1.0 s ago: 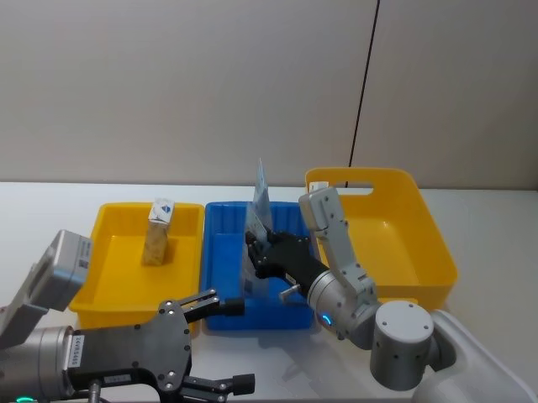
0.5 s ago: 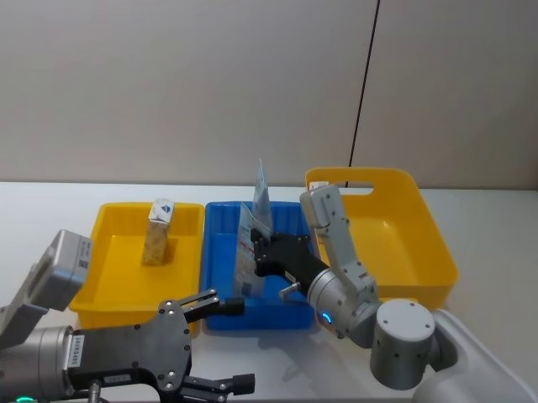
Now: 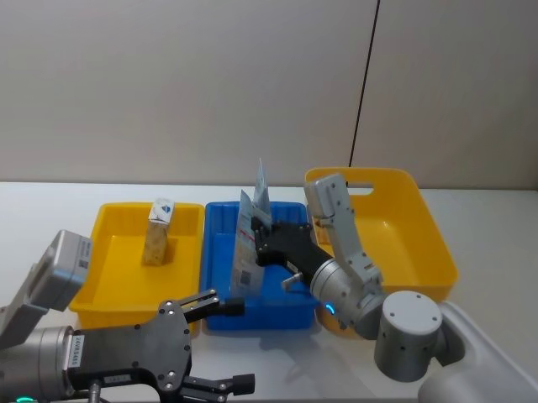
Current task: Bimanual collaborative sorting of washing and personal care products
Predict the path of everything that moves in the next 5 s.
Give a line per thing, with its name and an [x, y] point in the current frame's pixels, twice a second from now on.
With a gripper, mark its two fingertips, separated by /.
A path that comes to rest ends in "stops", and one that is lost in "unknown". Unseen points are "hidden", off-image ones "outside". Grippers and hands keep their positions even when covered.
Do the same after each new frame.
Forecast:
light blue and white refill pouch: [249, 245] [273, 210] [298, 175] [335, 162] [364, 184] [376, 212] [385, 253] [392, 285] stops
robot's right gripper: [254, 218]/[255, 217] [261, 173]/[262, 172] [302, 134]/[303, 133] [350, 131]/[352, 130] [376, 156]/[377, 155] [383, 183]/[385, 183] [384, 198]/[388, 196] [372, 189]/[397, 178] [345, 159]/[392, 138] [317, 166]/[362, 139] [311, 205]/[354, 175]

